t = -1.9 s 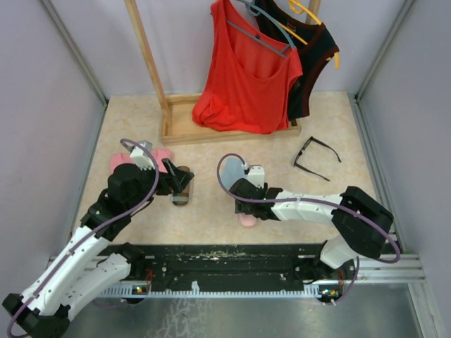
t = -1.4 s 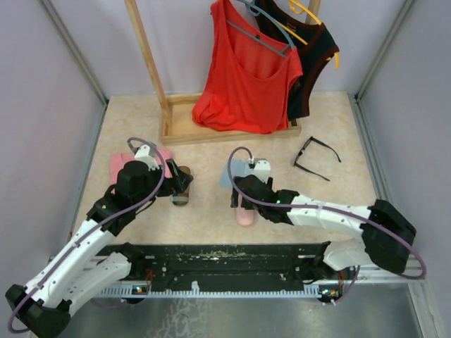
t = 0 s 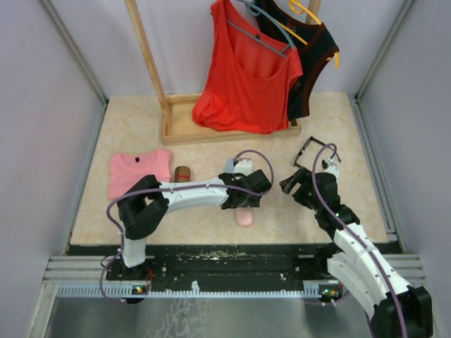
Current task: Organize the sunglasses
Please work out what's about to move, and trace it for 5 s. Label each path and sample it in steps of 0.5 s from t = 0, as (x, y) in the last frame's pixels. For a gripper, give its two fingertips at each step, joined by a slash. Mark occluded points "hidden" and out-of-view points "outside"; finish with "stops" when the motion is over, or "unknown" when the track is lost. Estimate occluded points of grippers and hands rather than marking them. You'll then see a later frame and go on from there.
pink glasses case: (245, 206) (244, 206) (242, 206) (228, 185) (218, 177) (213, 179) (209, 181) (209, 181) (208, 180) (207, 171) (204, 157)
robot's left gripper: (231, 200)/(252, 200) (233, 200)/(251, 201) (235, 201)/(251, 201) (225, 184)/(240, 184) (209, 159)/(217, 170) (213, 168)/(215, 186) (208, 168)/(208, 190) (207, 168)/(208, 190) (207, 167)/(208, 188) (204, 163)/(208, 183) (194, 146)/(206, 160)
robot's right gripper: (282, 182)/(297, 192) (281, 183)/(296, 192) (281, 183)/(296, 192) (278, 176)/(293, 179) (258, 179)/(263, 162) (220, 193)/(219, 163) (211, 197)/(210, 166) (209, 198)/(205, 169) (207, 197)/(203, 171) (205, 189)/(205, 172) (205, 164)/(215, 154)

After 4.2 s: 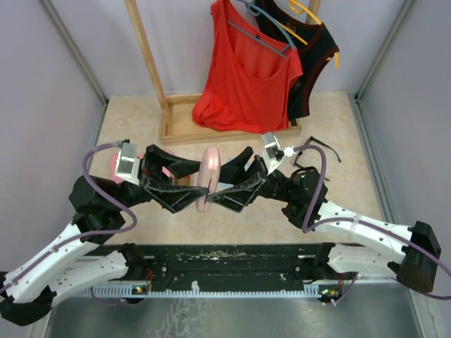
pink glasses case: (208, 179) (205, 164) (204, 154) (219, 158) (235, 169) (231, 184) (228, 195) (226, 198) (226, 202) (226, 206) (227, 209)
robot's left gripper: (207, 165)/(209, 187) (200, 155)/(207, 174) (191, 143)/(205, 154) (191, 149)/(207, 164) (180, 158)/(199, 165) (168, 167)/(189, 170) (173, 174)/(193, 176) (175, 179)/(196, 181) stops
robot's right gripper: (205, 193)/(203, 176) (204, 178)/(209, 163) (206, 159)/(219, 151) (223, 166)/(237, 157) (237, 177)/(249, 165) (234, 193)/(237, 179) (230, 199)/(228, 187) (230, 203)/(227, 191) (231, 209)/(228, 192) (228, 216)/(226, 197) (224, 226)/(230, 203)

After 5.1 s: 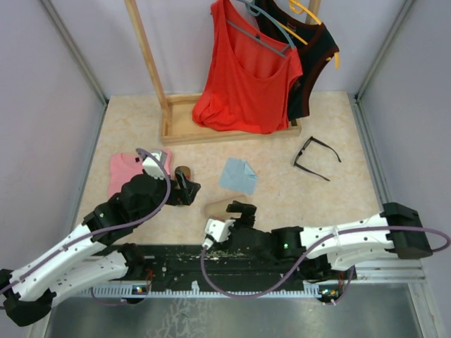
pink glasses case: (227, 210) (227, 210) (227, 210) (227, 210) (227, 210) (227, 210) (227, 210) (227, 210) (227, 210) (227, 207) (227, 197)
light blue cleaning cloth: (238, 175) (238, 175) (238, 175) (238, 175) (238, 175) (254, 183) (279, 194) (283, 198) stops
robot's left gripper: (178, 182)/(199, 184) (189, 196)/(208, 199) (189, 195)/(207, 197) (188, 196)/(206, 197) (188, 196)/(206, 197) (187, 195)/(206, 197) (192, 197)/(210, 200) (194, 198)/(212, 201) (199, 208)/(213, 211) (201, 214)/(213, 216) (198, 205)/(212, 207)
robot's right gripper: (224, 224)/(233, 202) (247, 196)/(264, 189) (243, 178)/(259, 172) (247, 173)/(256, 169) (249, 173)/(252, 171) (268, 178)/(269, 178) (294, 190)/(295, 190) (297, 192)/(308, 193) (248, 197)/(259, 195) (244, 197)/(250, 195) (247, 189)/(247, 189)

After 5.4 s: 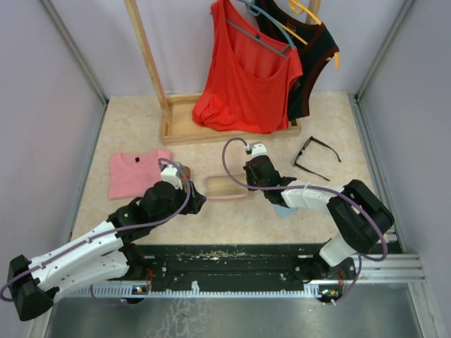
pink glasses case: (226, 187) (228, 175) stops
light blue cleaning cloth: (283, 198) (283, 198) (283, 198) (283, 198) (283, 198) (281, 198) (260, 209) (244, 219) stops
robot's left gripper: (191, 196)/(205, 198) (188, 197)/(202, 198) (186, 196)/(201, 198) (188, 197)/(203, 199) (187, 197)/(202, 199) (187, 197)/(202, 199) (180, 196)/(195, 197) (175, 198)/(191, 197) (179, 198)/(195, 198) stops
robot's right gripper: (248, 178)/(248, 178) (245, 172)/(252, 169) (261, 165)/(270, 165) (267, 190)/(277, 190) (263, 189)/(273, 189) (266, 190)/(267, 189) (243, 210)/(244, 210) (234, 233)/(236, 227) (246, 206)/(251, 201) (248, 210)/(254, 204) (247, 207)/(254, 199)

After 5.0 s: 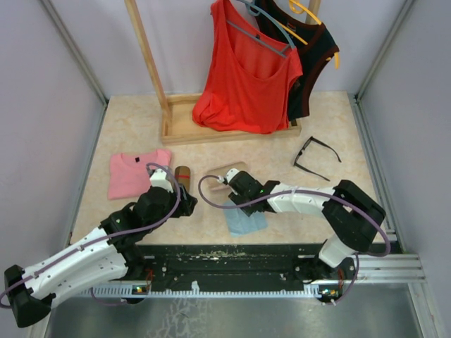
robot's left gripper: (180, 199)/(196, 199) (180, 200)/(196, 199) (181, 200)/(197, 200) (182, 200)/(198, 200) (182, 200)/(198, 200) (182, 200)/(198, 200) (193, 204)/(208, 206) (212, 202)/(225, 205) (217, 202)/(228, 205) (220, 200)/(231, 203) (224, 201)/(233, 203)
robot's right gripper: (247, 207)/(254, 199) (254, 199)/(257, 197) (250, 196)/(256, 191) (247, 201)/(254, 194) (251, 201)/(256, 196) (254, 198)/(254, 198) (254, 197)/(254, 197) (255, 200)/(256, 200) stops

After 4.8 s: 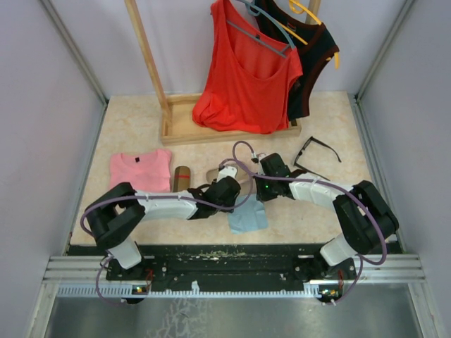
light blue cleaning cloth: (247, 213) (247, 213) (247, 213) (242, 210) (240, 208) (240, 208) (240, 209) (239, 208) (238, 208) (237, 210) (236, 212)
robot's left gripper: (224, 200)/(233, 203) (225, 202)/(231, 203) (230, 203)/(230, 203) (224, 200)/(224, 200) (224, 197)/(224, 197) (227, 196)/(227, 196) (223, 200)/(223, 200) (223, 196)/(223, 196) (223, 197)/(223, 197) (224, 203)/(224, 203) (225, 207)/(225, 207)

